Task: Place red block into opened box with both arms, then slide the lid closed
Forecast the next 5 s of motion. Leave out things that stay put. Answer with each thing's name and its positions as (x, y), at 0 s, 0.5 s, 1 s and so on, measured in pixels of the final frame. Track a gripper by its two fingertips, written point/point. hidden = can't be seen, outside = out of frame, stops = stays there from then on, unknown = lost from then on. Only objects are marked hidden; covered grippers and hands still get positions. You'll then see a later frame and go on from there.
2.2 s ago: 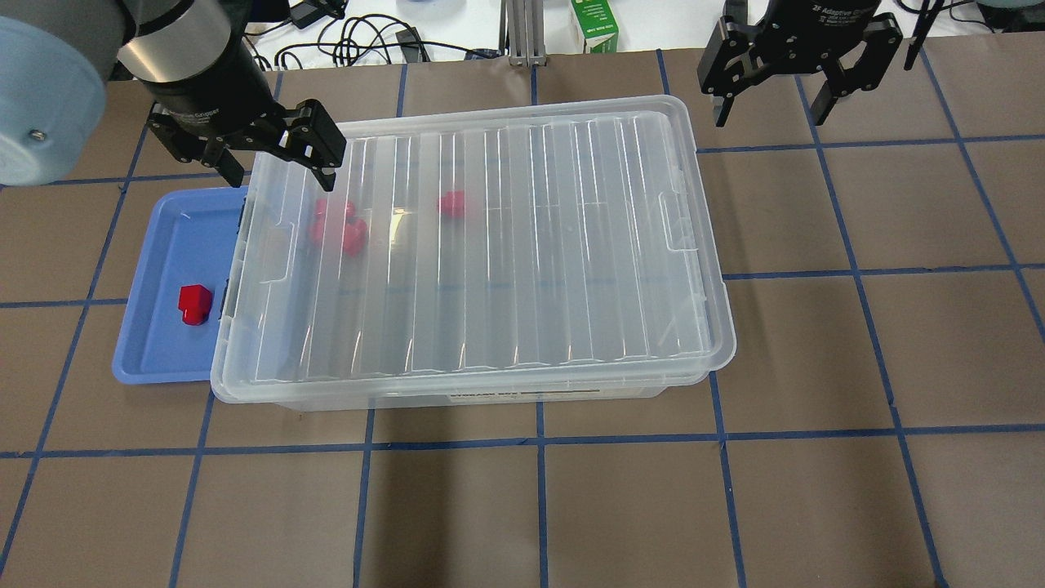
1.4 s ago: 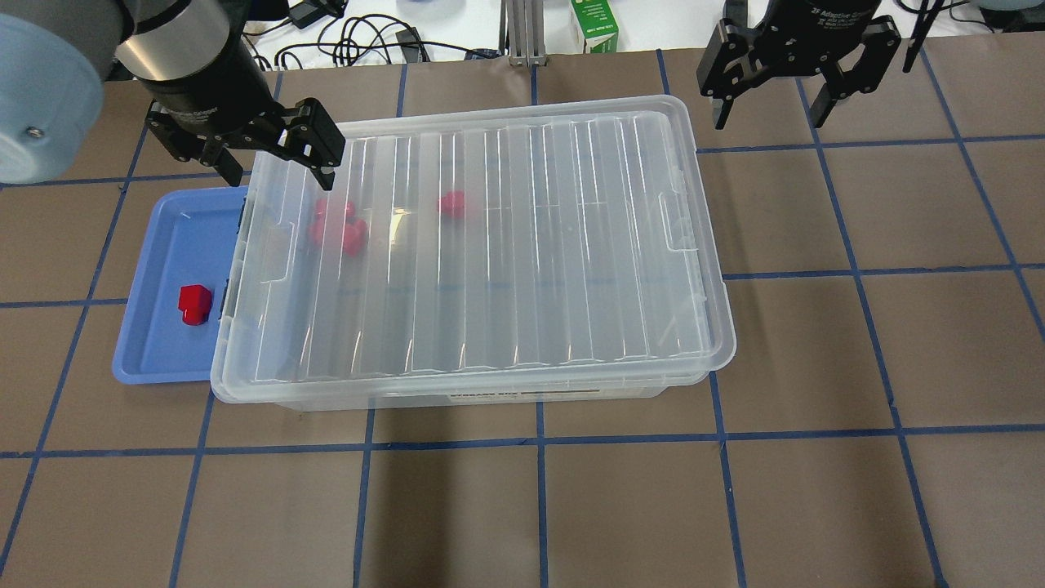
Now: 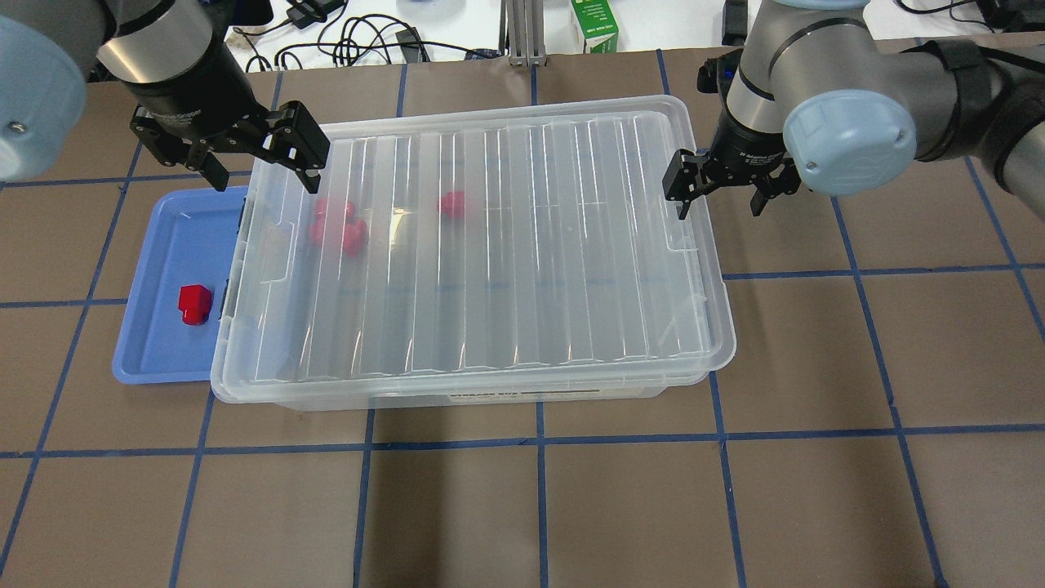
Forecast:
clear plastic lid: (475, 245) (496, 244) (544, 240) (595, 237) (626, 235) (637, 234) (646, 234) stops
red block: (194, 304) (194, 304) (194, 304) (194, 304) (194, 304) (189, 301) (183, 298) (217, 272) (254, 245) (288, 244) (316, 281)
robot's left gripper: (228, 184)/(311, 185) (119, 212)/(193, 207) (88, 260)/(149, 256) (122, 283)/(176, 278) (162, 288)/(214, 283) (182, 303)/(223, 299) (185, 299)/(205, 297) (151, 236)/(173, 235) (224, 210)/(249, 210) (300, 245)/(324, 245) (325, 284)/(347, 284)
robot's right gripper: (684, 212)/(752, 209) (704, 214)/(772, 209) (751, 206)/(822, 201) (805, 201)/(877, 199) (835, 201)/(909, 201) (844, 201)/(919, 202) (855, 202)/(930, 203) (863, 184)/(942, 185) (811, 132)/(898, 135) (722, 147)/(811, 152) (720, 150)/(809, 154)

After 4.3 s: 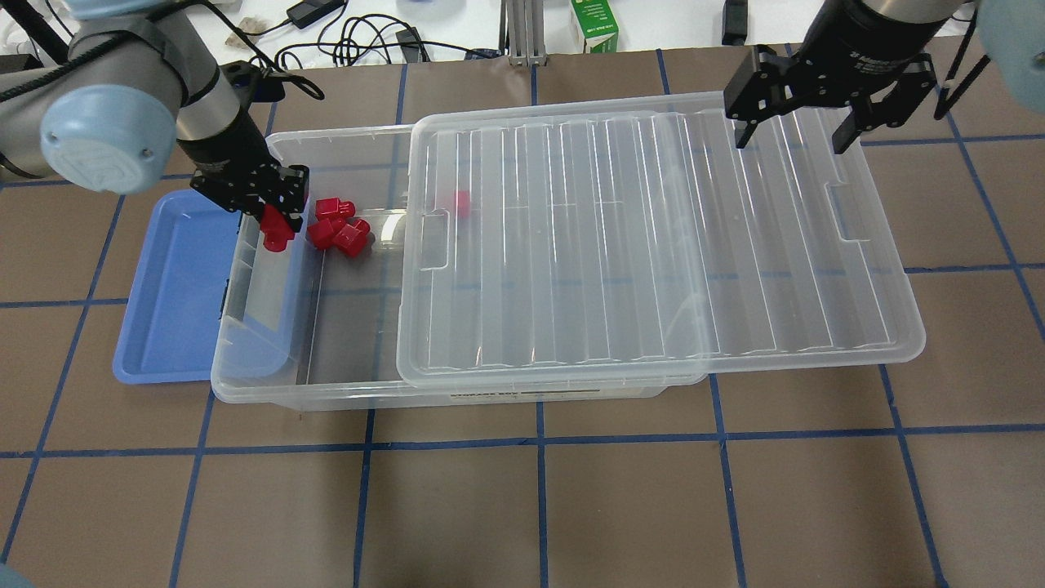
clear plastic lid: (648, 234) (648, 234) (648, 234) (648, 234) (648, 234) (648, 234) (648, 234) (643, 234) (613, 237) (557, 240) (512, 242)
red block: (276, 229) (305, 266) (332, 302) (338, 320) (346, 327) stops
robot's left gripper: (274, 228)/(298, 228) (322, 272)/(345, 272) (327, 298)/(349, 298) (334, 319)/(356, 318) (320, 305)/(362, 303) (279, 249)/(345, 247) (238, 199)/(316, 198) (234, 182)/(315, 183) (223, 184)/(304, 184) stops
robot's right gripper: (742, 141)/(832, 146) (716, 150)/(805, 155) (732, 145)/(822, 146) (738, 137)/(828, 138) (813, 107)/(906, 110) (943, 118)/(1034, 115) (955, 198)/(1039, 193) (904, 217)/(977, 216) (849, 222)/(916, 226) (776, 214)/(844, 220) (732, 211)/(800, 220)

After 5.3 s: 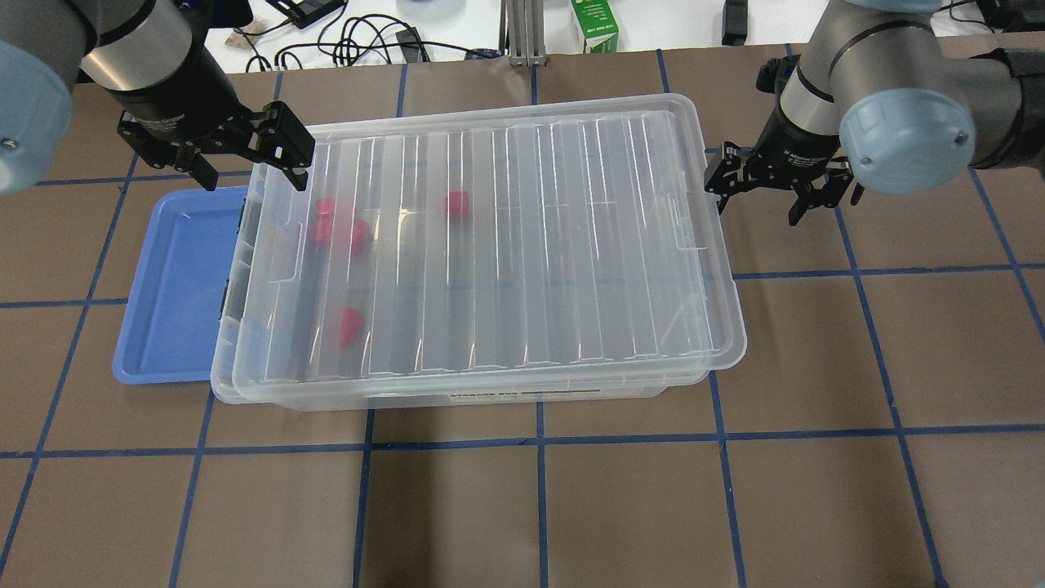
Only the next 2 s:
robot's right gripper: (721, 209)/(789, 219) (725, 176)/(796, 185) (752, 116)/(839, 126) (733, 123)/(826, 129) (732, 142)/(825, 147)

